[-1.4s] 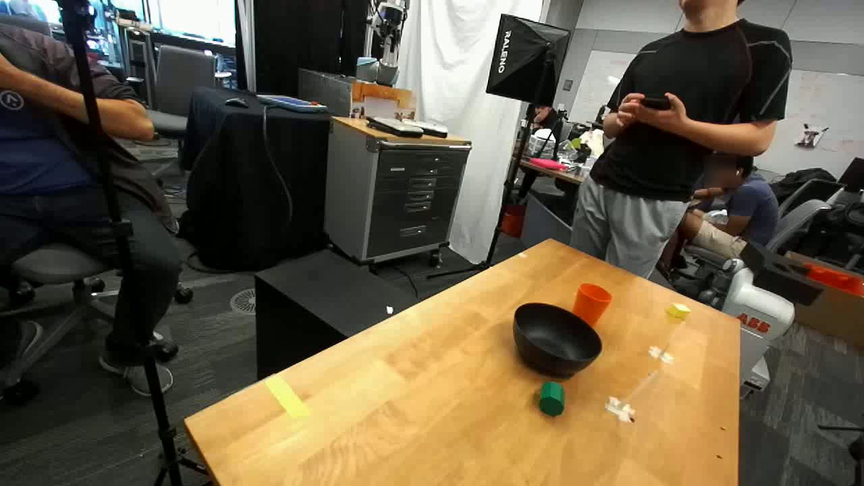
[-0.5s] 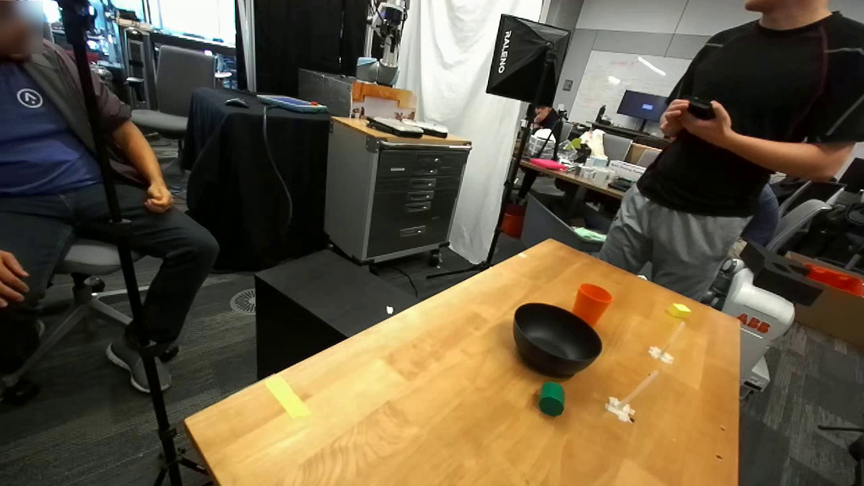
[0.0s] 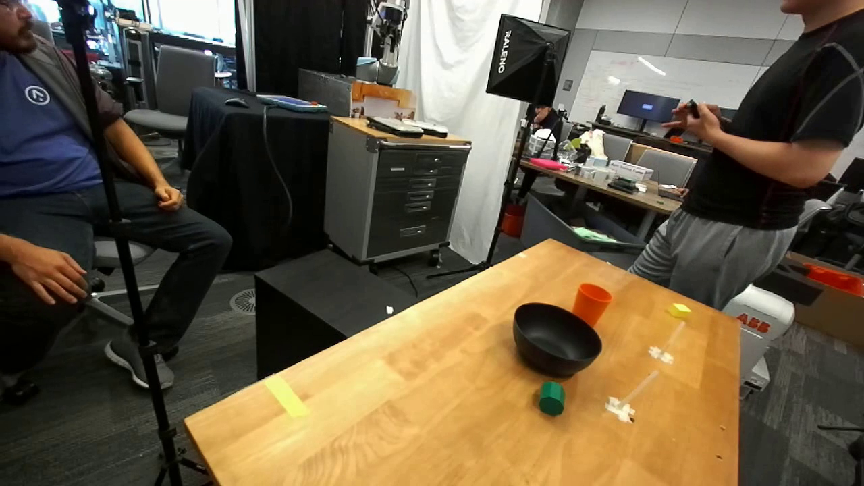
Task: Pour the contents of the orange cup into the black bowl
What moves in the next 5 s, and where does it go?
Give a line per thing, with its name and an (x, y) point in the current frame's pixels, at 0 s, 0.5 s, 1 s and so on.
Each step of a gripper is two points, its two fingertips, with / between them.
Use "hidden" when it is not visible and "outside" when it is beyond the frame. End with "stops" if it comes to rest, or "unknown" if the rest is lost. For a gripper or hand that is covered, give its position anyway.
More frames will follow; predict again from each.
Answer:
gripper: outside (832, 114)/(840, 85) (783, 108)/(777, 79) (748, 125)/(733, 101) (726, 146)/(707, 126) (723, 141)/(704, 121) (712, 151)/(691, 133) (692, 191)/(661, 181) (677, 220)/(644, 216) (666, 246)/(634, 244) (659, 269)/(628, 270)

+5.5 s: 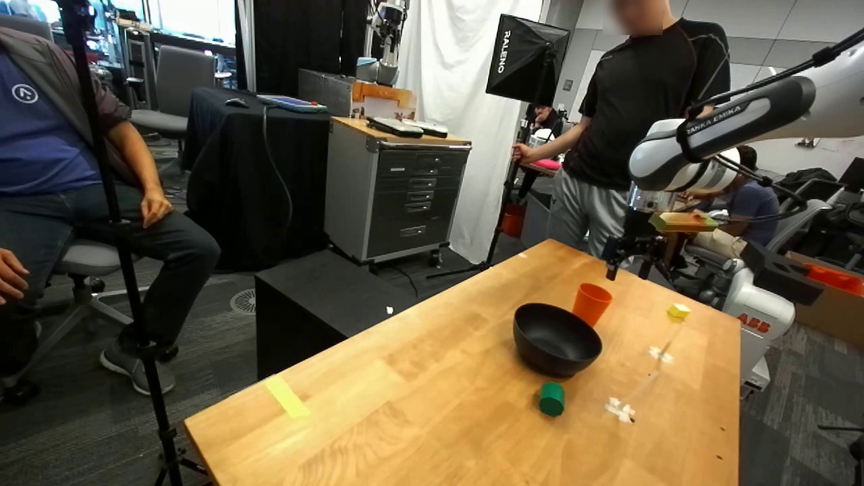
gripper: (642, 278)/(613, 279) (632, 289)/(603, 292) (625, 296)/(600, 298) (614, 298)/(605, 299) (606, 295)/(604, 295) (602, 291)/(600, 291) (600, 286)/(599, 286) (604, 281)/(603, 281) (601, 289)/(600, 289) stops

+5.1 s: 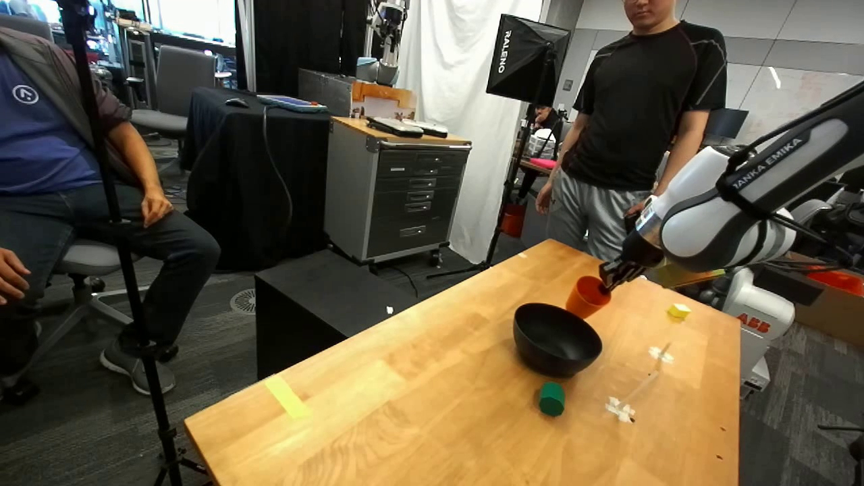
orange cup: (587, 297) (588, 285) (585, 288) (579, 288) (573, 291) (564, 290) (556, 286) (551, 283) (553, 285) (560, 288) (561, 288)
yellow and white discs: hidden hidden (581, 289) (576, 289) (570, 295) (563, 296) (557, 294) (553, 291) (552, 289) hidden hidden
gripper: (603, 291)/(601, 291) (605, 279)/(603, 280) (601, 284)/(600, 285) (595, 284)/(594, 284) (590, 287)/(588, 287) (580, 288)/(578, 288) (573, 284)/(572, 284) (566, 276)/(565, 276) (570, 281)/(569, 281) (577, 283)/(576, 284) (583, 284)/(582, 285)

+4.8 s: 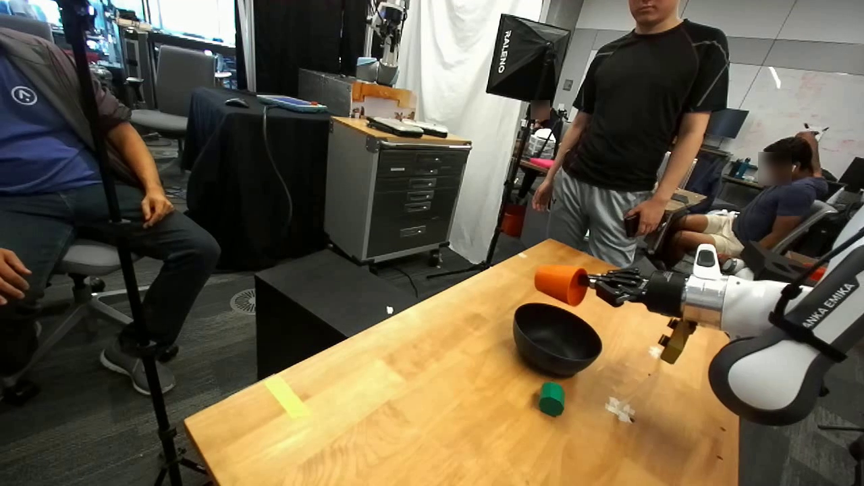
orange cup: (562, 283) (560, 296) (558, 308) (550, 303) (550, 288) (561, 272) (569, 266) (573, 260) (575, 251) stops
yellow and white discs: hidden hidden hidden hidden (564, 316) (562, 331) (555, 341) (549, 344) stops
gripper: (579, 278)/(578, 279) (586, 299)/(585, 300) (577, 300)/(576, 302) (568, 292)/(568, 294) (567, 285)/(566, 287) (581, 262)/(580, 264) (589, 261)/(588, 263) (593, 252)/(592, 254) (595, 244)/(594, 246) stops

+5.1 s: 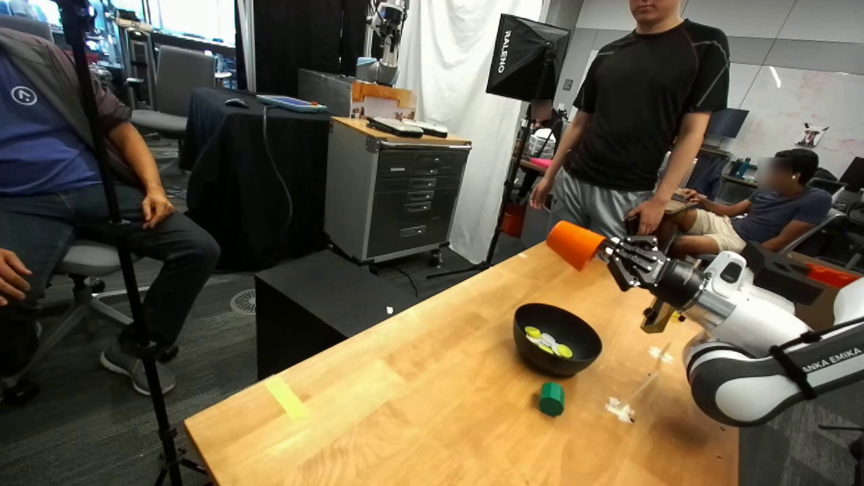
orange cup: (576, 244) (573, 251) (571, 258) (576, 253) (583, 243) (589, 221) (590, 163) (591, 140) (635, 173) (689, 191) (691, 205)
gripper: (596, 238)/(595, 240) (593, 245)/(592, 246) (590, 253)/(589, 255) (595, 257)/(594, 259) (603, 240)/(602, 241) (610, 219)/(609, 219) (613, 162)/(611, 161) (613, 144)/(611, 141) (658, 177)/(656, 175) (721, 185)/(719, 184) (718, 190)/(715, 190)

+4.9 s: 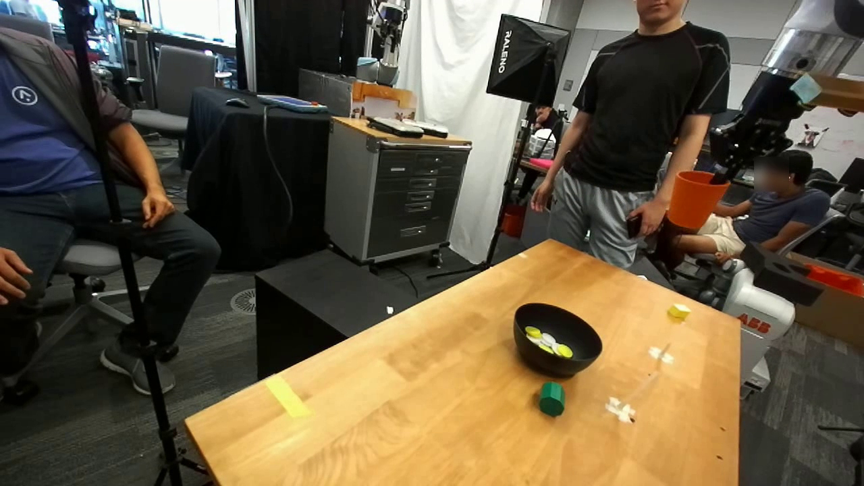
orange cup: (697, 200) (652, 237) (623, 249) (615, 260) (606, 274) (595, 288) (587, 295) (580, 301) stops
gripper: (719, 185)/(716, 185) (674, 228)/(672, 228) (634, 238)/(633, 238) (631, 248)/(629, 248) (619, 265)/(617, 265) (610, 277)/(608, 277) (602, 284)/(600, 284) (597, 293)/(594, 293) (605, 294)/(587, 293) (626, 272)/(603, 269) (709, 254)/(688, 258)

